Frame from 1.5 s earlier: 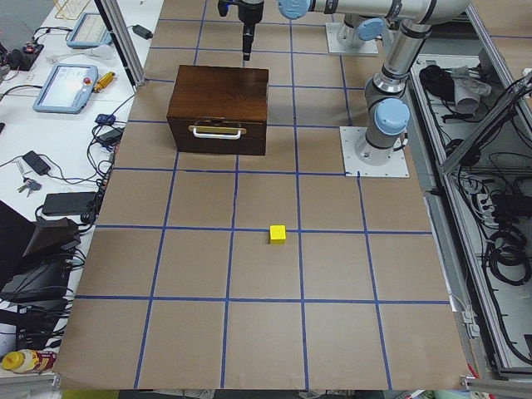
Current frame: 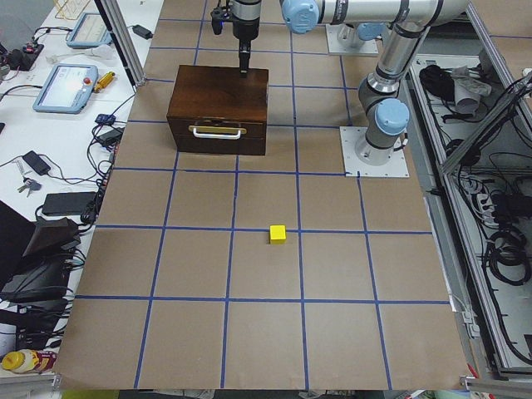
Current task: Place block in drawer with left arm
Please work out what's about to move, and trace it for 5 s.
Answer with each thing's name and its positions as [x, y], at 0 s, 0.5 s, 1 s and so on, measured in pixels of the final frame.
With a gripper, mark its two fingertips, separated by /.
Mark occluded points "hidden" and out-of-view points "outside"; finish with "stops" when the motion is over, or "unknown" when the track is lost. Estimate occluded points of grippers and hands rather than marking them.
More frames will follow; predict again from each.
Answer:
robot's left gripper: [244, 79]/[244, 62] [252, 115]/[249, 95] [253, 143]/[253, 121] [240, 164]/[241, 140] [226, 175]/[228, 151] [221, 161]/[223, 137] [221, 153]/[225, 130] [221, 154]/[224, 131] [221, 157]/[224, 134] [220, 161]/[223, 139] [222, 175]/[224, 152]

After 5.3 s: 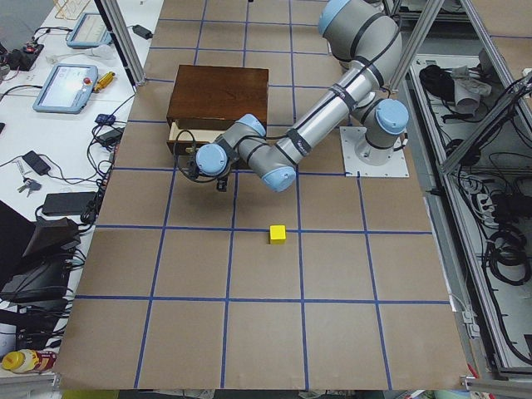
wooden drawer with white handle: [216, 134] [216, 142] [215, 148] stops
robot's left gripper: [226, 185]/[226, 161] [230, 198]/[229, 174] [229, 196]/[229, 170] [240, 172]/[240, 145] [256, 145]/[256, 118] [251, 100]/[251, 78] [249, 69]/[247, 51] [246, 67]/[246, 51] [246, 66]/[246, 50] [246, 65]/[246, 49] [242, 71]/[246, 55]

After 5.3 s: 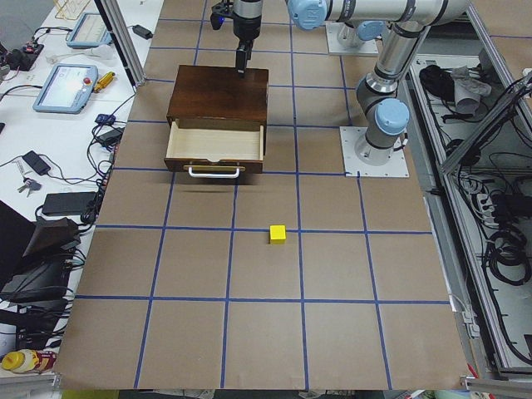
robot's left gripper: [242, 82]/[248, 65] [249, 109]/[257, 90] [260, 151]/[276, 130] [266, 190]/[290, 175] [270, 212]/[296, 206] [267, 222]/[293, 220] [267, 231]/[293, 230] [271, 235]/[296, 234] [271, 238]/[295, 237] stops

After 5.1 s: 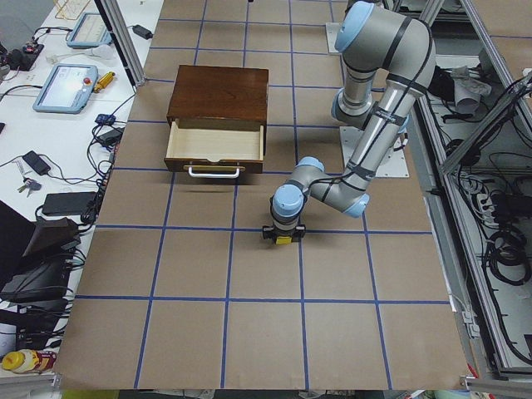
yellow block: [283, 235] [283, 235] [283, 235] [282, 235] [266, 223] [245, 200] [219, 153] [211, 134] [213, 139] [214, 143] [214, 145]
robot's left gripper: [274, 240]/[291, 239] [275, 240]/[290, 239] [275, 240]/[290, 240] [274, 240]/[289, 240] [260, 233]/[276, 233] [226, 188]/[243, 190] [207, 142]/[223, 144] [206, 140]/[221, 141] [208, 145]/[223, 146] [208, 124]/[233, 124] [231, 97]/[257, 91]

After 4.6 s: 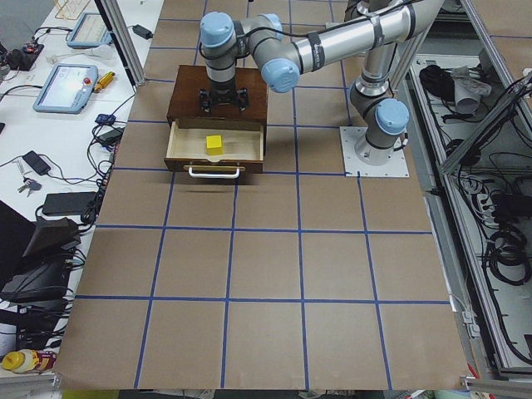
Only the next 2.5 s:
robot's left gripper: [213, 116]/[240, 114] [235, 94]/[260, 86] [235, 82]/[250, 68] [240, 65]/[245, 50] [245, 62]/[245, 45] [245, 61]/[246, 45]

